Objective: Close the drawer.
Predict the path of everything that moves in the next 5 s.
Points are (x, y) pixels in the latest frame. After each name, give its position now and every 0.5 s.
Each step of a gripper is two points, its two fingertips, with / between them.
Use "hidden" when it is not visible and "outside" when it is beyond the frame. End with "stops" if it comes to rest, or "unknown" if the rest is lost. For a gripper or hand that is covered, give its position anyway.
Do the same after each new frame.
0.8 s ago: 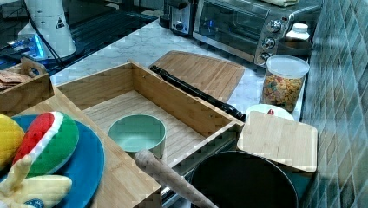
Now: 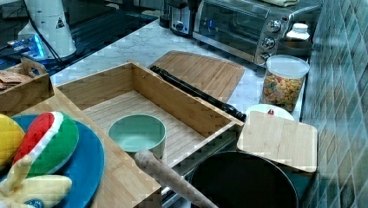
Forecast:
wooden drawer with black handle: (148, 117) (148, 117) (148, 117) (148, 117) (148, 117) (148, 117) (148, 117) (142, 119) (133, 124) (115, 133) (91, 144)
light green bowl: (137, 137) (137, 137) (137, 137) (137, 137) (137, 137) (137, 137) (137, 137) (131, 140) (121, 145) hidden hidden
black robot gripper: (193, 12)/(195, 13) (200, 31)/(203, 32) (204, 48)/(208, 49) (203, 62)/(208, 64) (203, 77)/(208, 78) (202, 88)/(208, 90) (203, 87)/(208, 89) (195, 88)/(200, 90) (182, 91)/(187, 93) (156, 99)/(162, 101) (123, 112)/(128, 114)

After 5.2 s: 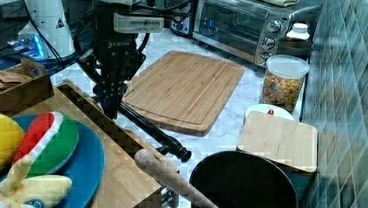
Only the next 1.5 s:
wooden drawer with black handle: (82, 149) (78, 150) (75, 152) (72, 154)
black robot gripper: (109, 117)/(114, 119) (101, 115)/(106, 117) (93, 113)/(98, 115) (85, 111)/(90, 114)

